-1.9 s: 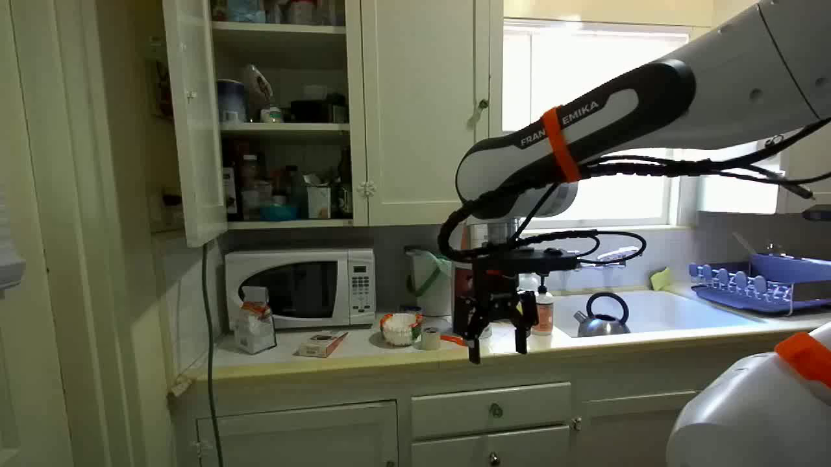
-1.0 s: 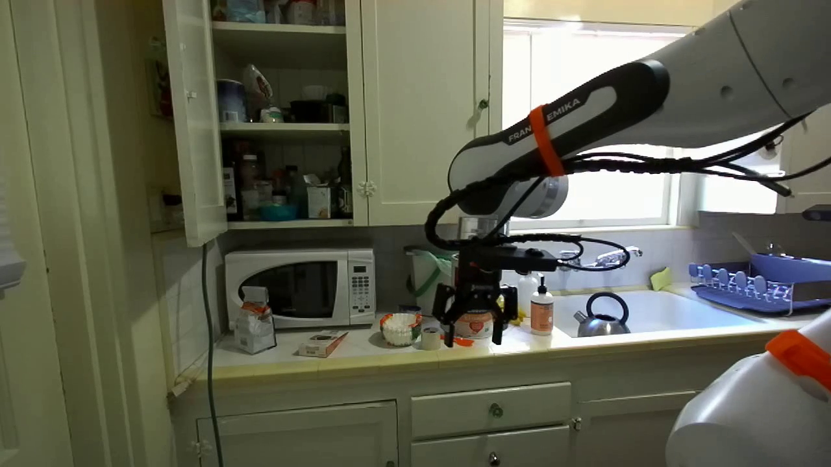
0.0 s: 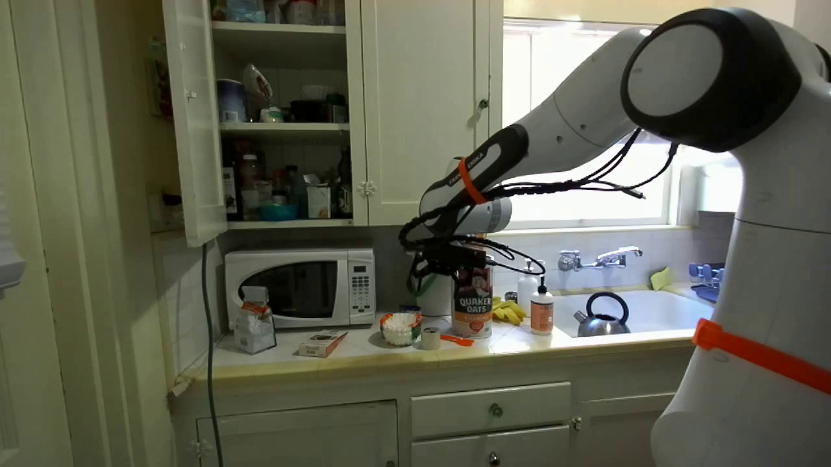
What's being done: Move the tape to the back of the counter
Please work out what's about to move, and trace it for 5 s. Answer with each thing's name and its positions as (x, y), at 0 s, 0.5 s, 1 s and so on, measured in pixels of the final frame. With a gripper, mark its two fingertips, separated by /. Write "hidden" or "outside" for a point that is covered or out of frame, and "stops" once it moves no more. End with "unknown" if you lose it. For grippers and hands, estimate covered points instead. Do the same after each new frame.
white roll of tape: (430, 337) (430, 337) (430, 337) (430, 337) (430, 337) (430, 337) (430, 337) (430, 337) (430, 333) (428, 326) (404, 290)
gripper: (454, 297)/(420, 291) (458, 301)/(426, 295) (457, 313)/(427, 305) (457, 323)/(428, 314) (463, 330)/(434, 322) (463, 335)/(434, 328) (457, 340)/(429, 333) (456, 340)/(432, 334) (450, 342)/(442, 340) (439, 329)/(435, 327) (414, 293)/(410, 291)

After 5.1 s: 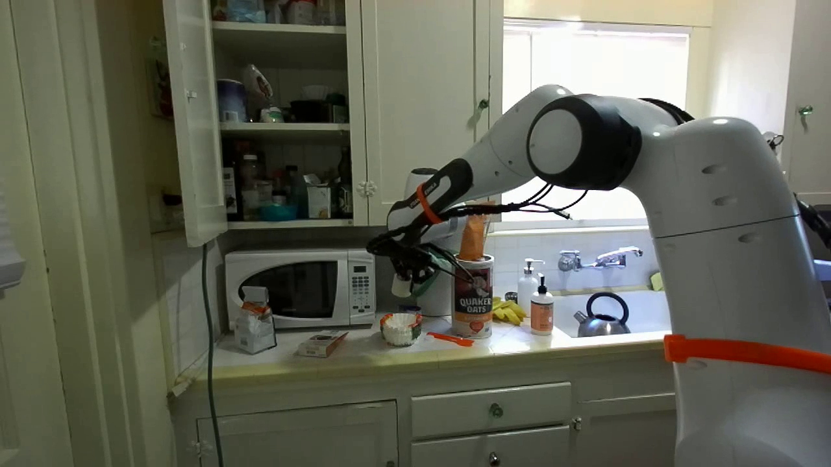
white roll of tape: (401, 285) (400, 285) (404, 297) hidden hidden (414, 307) (410, 304) (408, 296) (409, 297) stops
gripper: (412, 291)/(408, 289) (409, 289)/(405, 287) (398, 290)/(395, 287) (405, 295)/(402, 292) (412, 300)/(408, 298) (413, 301)/(409, 299) (411, 300)/(407, 297) (415, 297)/(412, 294) (418, 300)/(415, 298) (419, 300)/(417, 298) (424, 305)/(415, 297)

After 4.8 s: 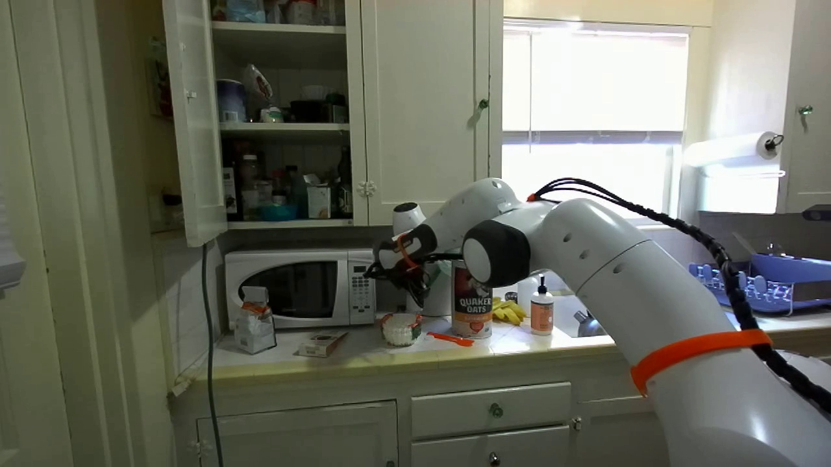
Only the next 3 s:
orange and white packet: hidden hidden hidden hidden (488, 235) (514, 248) (521, 254)
gripper: (421, 303)/(416, 298) (426, 307)/(412, 294) (423, 306)/(409, 292) (417, 286)/(400, 272) (463, 277)/(439, 272) (476, 274)/(446, 273) (490, 262)/(455, 266)

